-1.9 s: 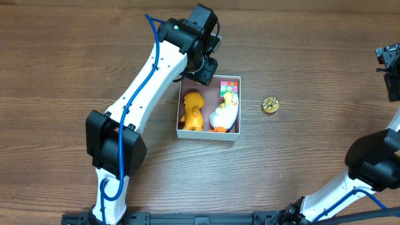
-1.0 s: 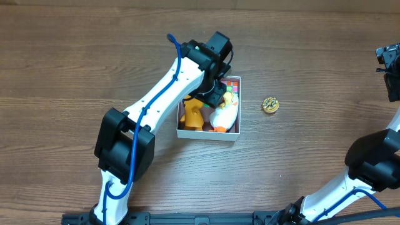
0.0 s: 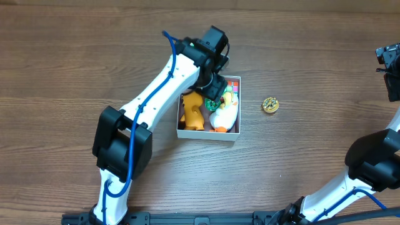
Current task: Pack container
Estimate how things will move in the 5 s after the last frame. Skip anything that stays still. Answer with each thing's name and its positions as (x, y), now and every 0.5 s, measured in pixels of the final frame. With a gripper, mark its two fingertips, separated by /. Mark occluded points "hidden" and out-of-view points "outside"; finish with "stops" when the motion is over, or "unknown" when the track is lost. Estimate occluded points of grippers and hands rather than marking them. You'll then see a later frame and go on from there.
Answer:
robot's left gripper: (200, 87)/(219, 96) (157, 34)/(189, 40) (92, 40)/(125, 34) (85, 42)/(118, 35) stops
robot's right gripper: (381, 65)/(391, 96) (381, 65)/(391, 96) (383, 59)/(392, 91) (333, 53)/(349, 79) (287, 65)/(315, 78) (267, 88)/(296, 93) (263, 101)/(290, 106) (253, 99)/(280, 104) (255, 100)/(283, 104) (256, 100)/(284, 105) (255, 105)/(283, 110)

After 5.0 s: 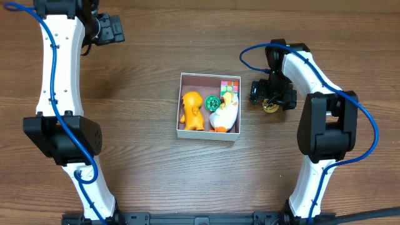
gold round spinning top: (270, 105) (270, 105) (270, 105) (270, 106) (269, 106) (270, 104) (270, 92) (254, 84) (223, 91) (216, 82) (212, 83)
robot's right gripper: (255, 105)/(283, 110) (257, 105)/(281, 109) (260, 106)/(279, 109) (261, 106)/(278, 109) (262, 106)/(277, 108) (262, 107)/(278, 110) (264, 89)/(280, 92) (242, 82)/(258, 84) (214, 91)/(232, 90) (206, 79)/(223, 77) (203, 84)/(220, 83)

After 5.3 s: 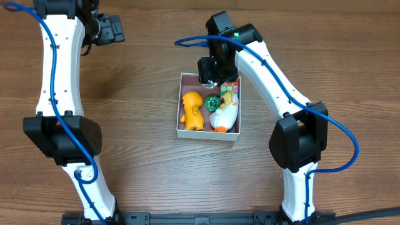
gold round spinning top: (209, 82) (207, 87) (205, 91) (204, 90) stops
robot's right gripper: (200, 81)/(216, 80) (201, 91)/(217, 90) (200, 88)/(217, 87) (204, 80)/(227, 78) (246, 33)/(281, 36) (309, 38)/(348, 51) (317, 83)/(353, 101) (321, 106)/(354, 128) (319, 113)/(353, 136) (339, 101)/(372, 127) (318, 101)/(349, 113)

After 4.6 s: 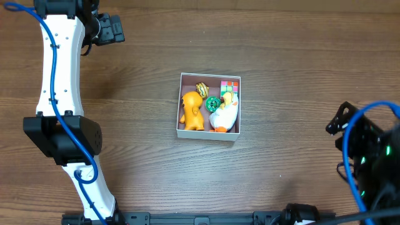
robot's left gripper: (86, 45)/(119, 38) (86, 45)/(119, 38) (86, 45)/(119, 38) (86, 45)/(119, 38) (86, 45)/(119, 38) (86, 45)/(119, 38) (86, 45)/(119, 38) (86, 45)/(119, 38) (85, 45)/(118, 37) (79, 26)/(118, 20) (89, 28)/(131, 23)
robot's right gripper: (343, 104)/(375, 128) (310, 104)/(340, 113) (291, 116)/(320, 121) (289, 119)/(317, 124) (283, 122)/(311, 126) stops

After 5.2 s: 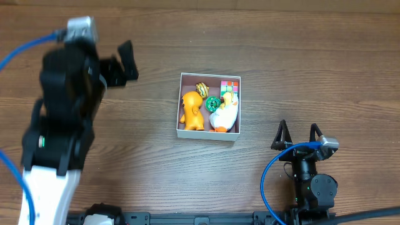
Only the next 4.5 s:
robot's left gripper: (88, 50)/(128, 45) (78, 102)/(118, 101) (91, 110)/(132, 118) (87, 113)/(129, 120) (90, 116)/(128, 121) (88, 124)/(124, 125) stops

